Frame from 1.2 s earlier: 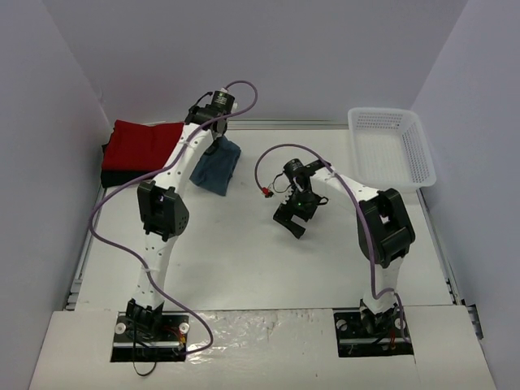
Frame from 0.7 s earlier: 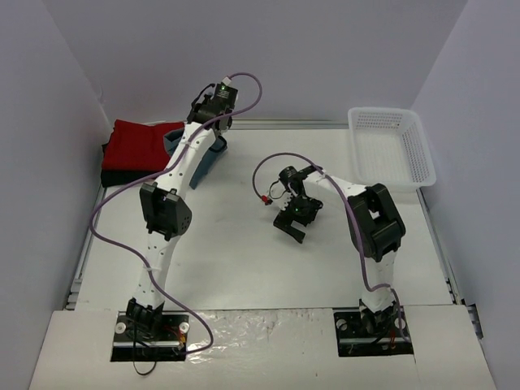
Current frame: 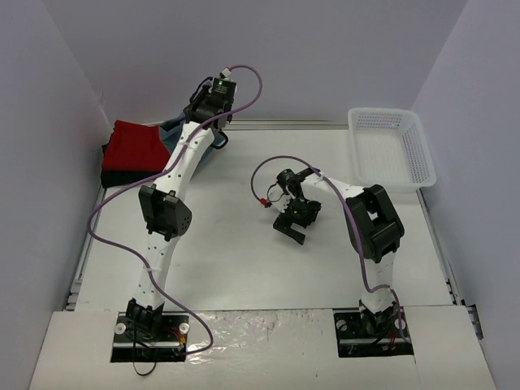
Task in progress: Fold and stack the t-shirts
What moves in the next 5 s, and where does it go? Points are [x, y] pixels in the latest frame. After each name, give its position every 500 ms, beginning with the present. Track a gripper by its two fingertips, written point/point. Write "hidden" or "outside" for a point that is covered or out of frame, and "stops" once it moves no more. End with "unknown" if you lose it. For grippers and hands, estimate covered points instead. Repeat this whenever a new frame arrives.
folded blue t-shirt: [190, 143] [186, 140] [177, 139] [168, 141] [162, 142] [154, 141] stops
left gripper: [184, 111]/[188, 115] [181, 106]/[185, 109] [166, 105]/[171, 109] [151, 108]/[155, 111] [138, 113]/[142, 116] [117, 119]/[128, 126] [124, 140]/[139, 148] [145, 168]/[159, 173] [148, 187]/[163, 191] [147, 200]/[162, 205] [148, 206]/[163, 211]
right gripper: [303, 242]/[314, 223] [304, 242]/[314, 223] [307, 244]/[317, 223] [310, 245]/[323, 223] [316, 245]/[330, 225] [324, 248]/[338, 227] [326, 249]/[340, 228] [327, 250]/[340, 228] [320, 246]/[332, 223] [310, 232]/[322, 213] [305, 223]/[316, 208]

